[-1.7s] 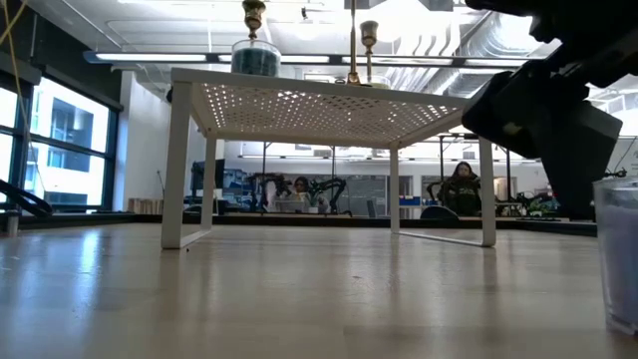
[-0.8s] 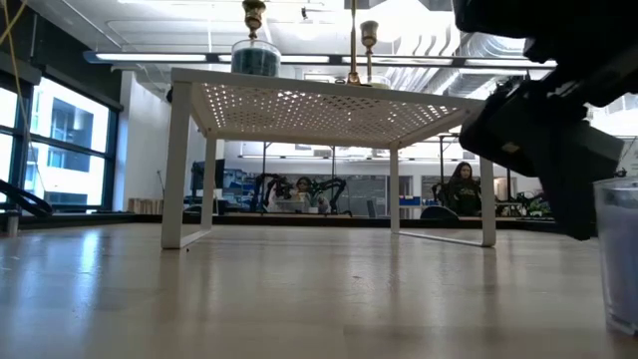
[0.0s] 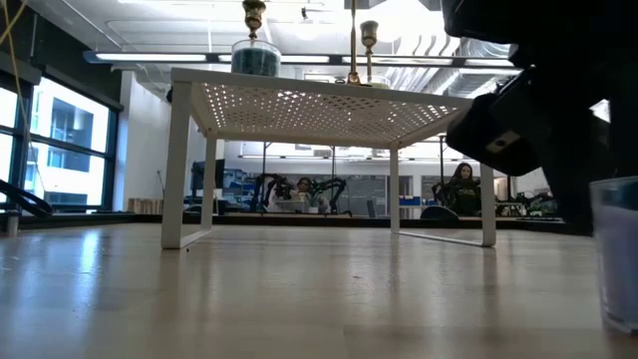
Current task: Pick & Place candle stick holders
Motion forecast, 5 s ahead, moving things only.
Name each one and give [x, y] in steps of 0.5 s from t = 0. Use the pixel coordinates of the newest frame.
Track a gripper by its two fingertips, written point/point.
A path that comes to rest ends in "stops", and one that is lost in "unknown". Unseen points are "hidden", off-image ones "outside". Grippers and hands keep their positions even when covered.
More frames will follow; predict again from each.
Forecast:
purple candle in glass jar: [625, 255] [611, 175] [562, 22] [478, 48] [431, 69] [435, 76] stops
robot's right gripper: [624, 205]/[575, 219] [577, 193]/[575, 194] [510, 10]/[509, 10] outside [424, 64]/[424, 64] [430, 79]/[430, 80] [429, 78]/[430, 81] [415, 40]/[416, 47] outside outside outside

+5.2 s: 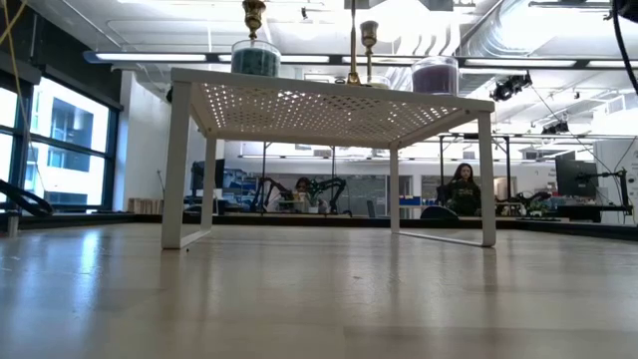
robot's left gripper: outside outside outside outside outside outside outside outside outside outside [86, 17]/[86, 17]
robot's right gripper: outside outside outside outside outside outside outside outside [615, 54]/[615, 54] [540, 82]/[540, 82] [512, 84]/[512, 84]

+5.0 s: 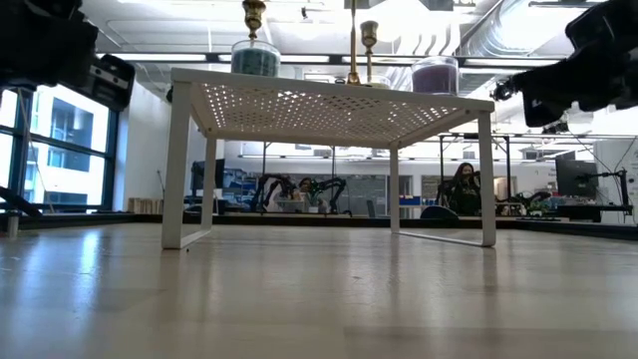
robot's left gripper: [86, 17]/[86, 17] [84, 19]/[84, 19] [105, 41]/[105, 41] [133, 66]/[133, 66] [170, 77]/[170, 77] [158, 67]/[158, 67] [147, 63]/[147, 63] [144, 81]/[144, 81] stops
robot's right gripper: [512, 84]/[512, 84] [524, 65]/[524, 65] [530, 68]/[530, 68] [532, 68]/[532, 68] [535, 73]/[535, 73] [535, 75]/[535, 75] [531, 80]/[531, 80] [525, 83]/[525, 83] [513, 80]/[513, 80] stops

